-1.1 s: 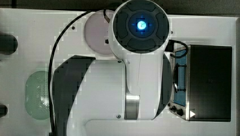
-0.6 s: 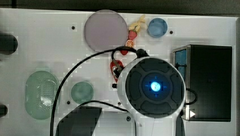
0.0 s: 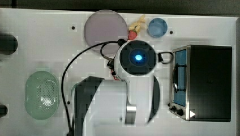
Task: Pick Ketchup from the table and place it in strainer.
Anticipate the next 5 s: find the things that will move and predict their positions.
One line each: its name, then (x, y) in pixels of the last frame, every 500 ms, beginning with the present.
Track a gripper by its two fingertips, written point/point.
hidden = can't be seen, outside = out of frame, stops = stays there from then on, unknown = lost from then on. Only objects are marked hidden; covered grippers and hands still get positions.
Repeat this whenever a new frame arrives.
red ketchup bottle: (117, 71) (117, 71) (117, 71) (117, 71) (118, 71) (114, 70) (93, 76) (69, 82) (50, 85) (43, 86) (48, 86)
gripper: (136, 78)/(116, 68) (133, 73)/(115, 73) (130, 73)/(114, 74) (126, 75)/(112, 77) (124, 77)/(114, 79) (124, 73)/(111, 75) (100, 68)/(85, 70) (59, 83)/(45, 84) (36, 92)/(22, 92) (43, 93)/(28, 91) (49, 88)/(31, 84)

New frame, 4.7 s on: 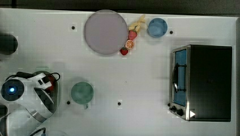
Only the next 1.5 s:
gripper: (48, 93)/(30, 90) (55, 87)/(36, 82) (66, 75)/(45, 62) (114, 76)/(96, 55)

